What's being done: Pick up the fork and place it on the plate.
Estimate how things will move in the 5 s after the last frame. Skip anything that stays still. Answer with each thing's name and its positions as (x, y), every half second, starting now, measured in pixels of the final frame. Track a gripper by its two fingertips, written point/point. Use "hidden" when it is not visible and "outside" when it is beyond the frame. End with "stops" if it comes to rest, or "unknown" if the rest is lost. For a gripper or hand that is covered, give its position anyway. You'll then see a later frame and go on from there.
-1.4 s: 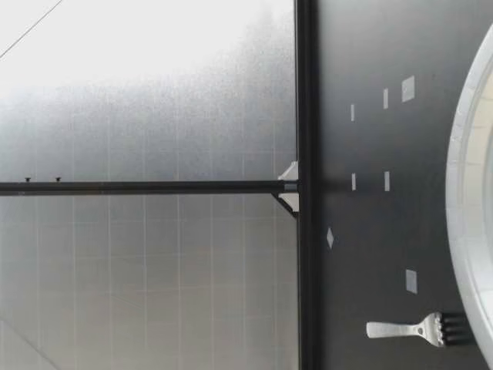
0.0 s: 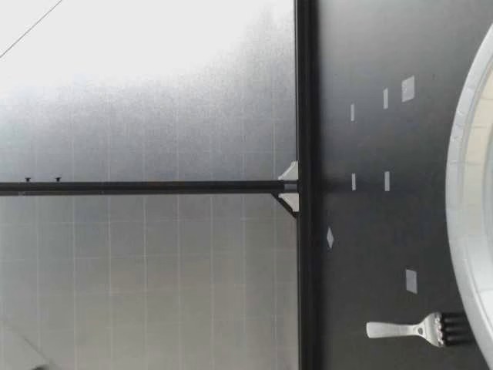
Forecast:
silver fork: (408, 330) (408, 330) (408, 330) (408, 330) (408, 330) (408, 330) (408, 324) (409, 319) (377, 286) (323, 235) (269, 185)
black and white robot gripper: outside (190, 355)/(189, 368) (293, 336)/(298, 368) (355, 319)/(371, 368) (387, 314)/(401, 365) (395, 297)/(407, 351) (399, 302)/(407, 340) (404, 307)/(407, 330) (370, 278)/(374, 294) (312, 226)/(319, 241) (253, 175)/(263, 187)

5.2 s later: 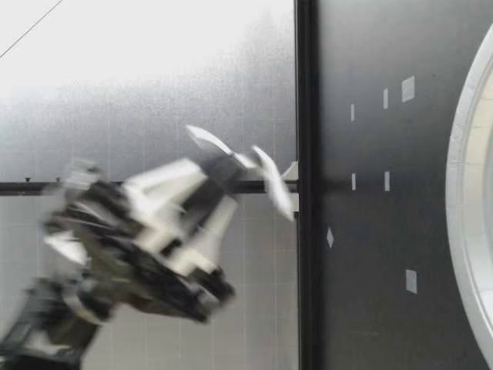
silver fork: (248, 164) hidden hidden hidden hidden hidden hidden hidden hidden (468, 6) (488, 4)
black and white robot gripper: (230, 154)/(241, 166) outside outside outside outside outside (17, 109)/(80, 103) (48, 185)/(90, 181) (79, 289)/(95, 289) (78, 343)/(86, 346) (76, 365)/(85, 367)

